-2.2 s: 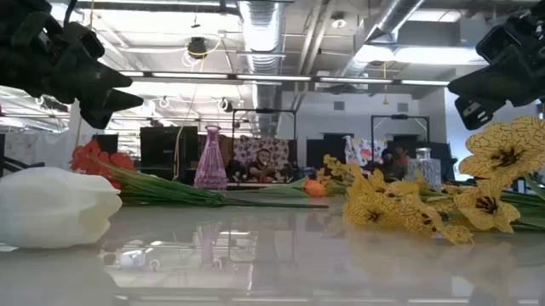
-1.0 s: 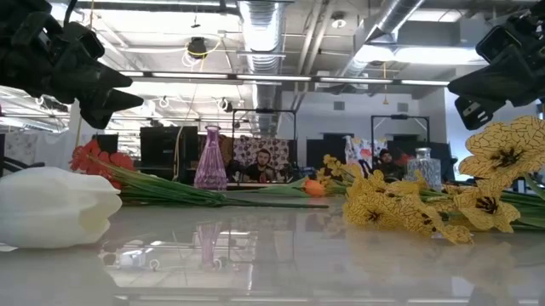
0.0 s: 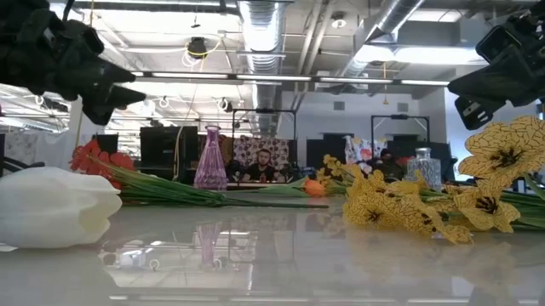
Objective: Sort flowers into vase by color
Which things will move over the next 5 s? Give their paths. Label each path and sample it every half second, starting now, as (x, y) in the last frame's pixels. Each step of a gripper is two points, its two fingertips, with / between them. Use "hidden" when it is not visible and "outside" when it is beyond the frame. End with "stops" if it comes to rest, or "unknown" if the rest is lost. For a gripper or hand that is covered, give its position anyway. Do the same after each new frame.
red flower bunch: (166, 184) (166, 184) (166, 184) (166, 184) (166, 184) (164, 183) (158, 180) (200, 58) (251, 13) (218, 25) (218, 39)
robot's left gripper: (143, 95)/(134, 79) (153, 65)/(151, 46) (196, 70)/(197, 55) (214, 96)/(218, 89) (187, 117)/(193, 112) (180, 125)/(187, 120) (180, 124)/(187, 120) (161, 138)/(170, 137) stops
robot's right gripper: (448, 91)/(447, 93) (443, 80)/(441, 82) (407, 54)/(406, 55) (316, 67)/(314, 69) (228, 130)/(226, 132) (213, 196)/(214, 193) (216, 205)/(216, 204) (265, 91)/(263, 92) outside (216, 37)/(216, 38) (209, 64)/(209, 65)

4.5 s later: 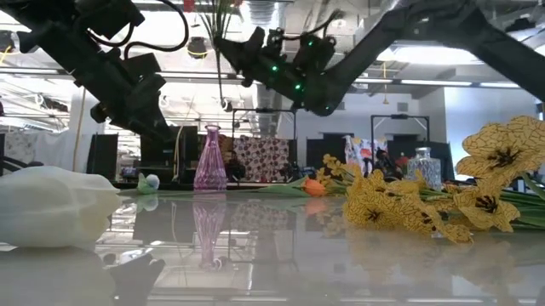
red flower bunch: (218, 25) (218, 39) (217, 52) (217, 65) (217, 76) (216, 88) (215, 98) stops
robot's right gripper: (216, 37)/(216, 38) (209, 64)/(209, 65) (209, 72)/(209, 73) (212, 75)/(212, 78) (211, 79)/(207, 90) (207, 70)/(202, 82) (258, 100)/(256, 104) (316, 85)/(313, 98) (442, 110)/(418, 129) (526, 160)/(493, 180) outside/(502, 215)

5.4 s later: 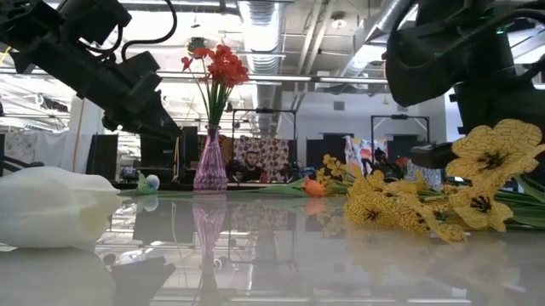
red flower bunch: (215, 98) (215, 98) (215, 98) (215, 98) (215, 98) (215, 98) (213, 97) (206, 94) (198, 92) stops
red flower bunch: hidden hidden (450, 70) (382, 11) (293, 31) (270, 56) (250, 63) (243, 61) (235, 59) (234, 52) (232, 51)
purple glass vase: (210, 162) (210, 162) (210, 162) (210, 162) (210, 162) (210, 162) (207, 161) (198, 161) (190, 161) stops
yellow flower bunch: (452, 191) (411, 192) (268, 194) stops
robot's right gripper: (542, 208)/(496, 220) (472, 212)/(471, 212) (442, 102)/(442, 102) outside (294, 28)/(294, 28) (267, 74)/(267, 74) (243, 67)/(243, 67) (231, 72)/(231, 72) (229, 71)/(229, 71) (228, 66)/(228, 66) (221, 64)/(221, 64)

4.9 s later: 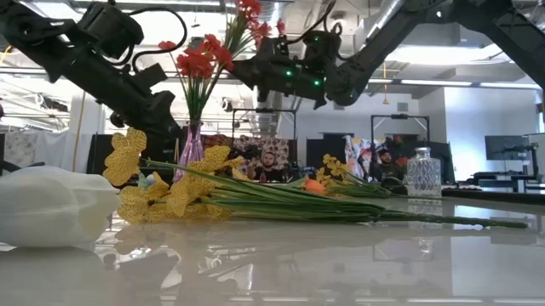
red flower bunch: (198, 90) (194, 90) (187, 91) (186, 91) (186, 91) stops
red flower bunch: (233, 51) (228, 53) (232, 66) (225, 70) (218, 72) (216, 76) (216, 87) stops
robot's left gripper: (174, 136)/(183, 136) (180, 134)/(188, 133) (179, 135)/(189, 132) (181, 135)/(189, 133) (178, 140)/(187, 137) (179, 140)/(188, 136) (179, 142)/(188, 138) (178, 162)/(186, 161) (170, 144)/(177, 142) (152, 138)/(157, 130) (145, 146)/(149, 139)
robot's right gripper: (223, 63)/(223, 63) (219, 74)/(219, 74) (217, 94)/(217, 95) (216, 91)/(216, 91) (207, 98)/(207, 98) (205, 99)/(205, 99) (203, 117)/(203, 117) (214, 126)/(217, 129) (233, 133)/(235, 138) (281, 136)/(278, 142) (368, 103)/(354, 116)

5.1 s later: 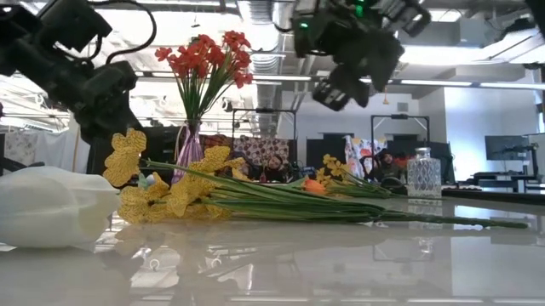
orange tulip: (279, 190) (279, 190) (279, 190) (279, 190) (279, 190) (279, 190) (279, 190) (280, 189) (284, 188) (272, 81) hidden
robot's left gripper: (145, 149)/(149, 142) (147, 153)/(153, 148) (158, 138)/(164, 135) (158, 140)/(156, 129) (164, 100)/(151, 83) (213, 123)/(210, 119) (259, 163)/(266, 171) (245, 196)/(251, 202) (252, 203)/(253, 203) (274, 91)/(274, 91) outside
robot's right gripper: (381, 92)/(366, 107) (359, 114)/(351, 120) (379, 138)/(376, 141) (350, 150)/(347, 154) (315, 125)/(311, 129) (311, 131)/(307, 135) (337, 160)/(332, 163) (340, 173)/(335, 176) (342, 174)/(337, 177) (367, 179)/(361, 182) (362, 183)/(357, 185)

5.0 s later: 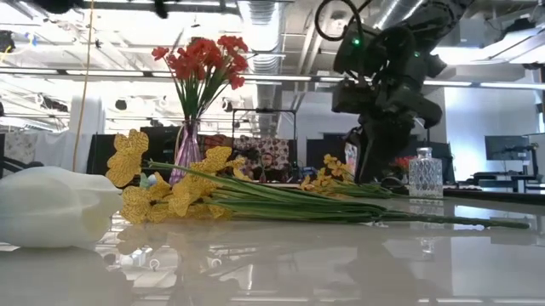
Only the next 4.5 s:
orange tulip: hidden (135, 16) (161, 58) (187, 92) (196, 81) (183, 90) (182, 73) (183, 66) (186, 45) (178, 24)
robot's left gripper: outside (139, 10)/(139, 10) (167, 55)/(167, 55) (192, 71)/(192, 71) (204, 55)/(204, 55) (186, 81)/(186, 81) (184, 55)/(184, 55) (182, 55)/(182, 55) (200, 41)/(200, 41) (188, 17)/(188, 17)
robot's right gripper: (362, 182)/(357, 184) (360, 185)/(354, 186) (350, 178)/(345, 181) (355, 179)/(350, 182) (358, 181)/(353, 184) (310, 154)/(307, 157) (222, 112)/(224, 115) (210, 113)/(216, 117) (214, 110)/(219, 114) (222, 129)/(225, 134)

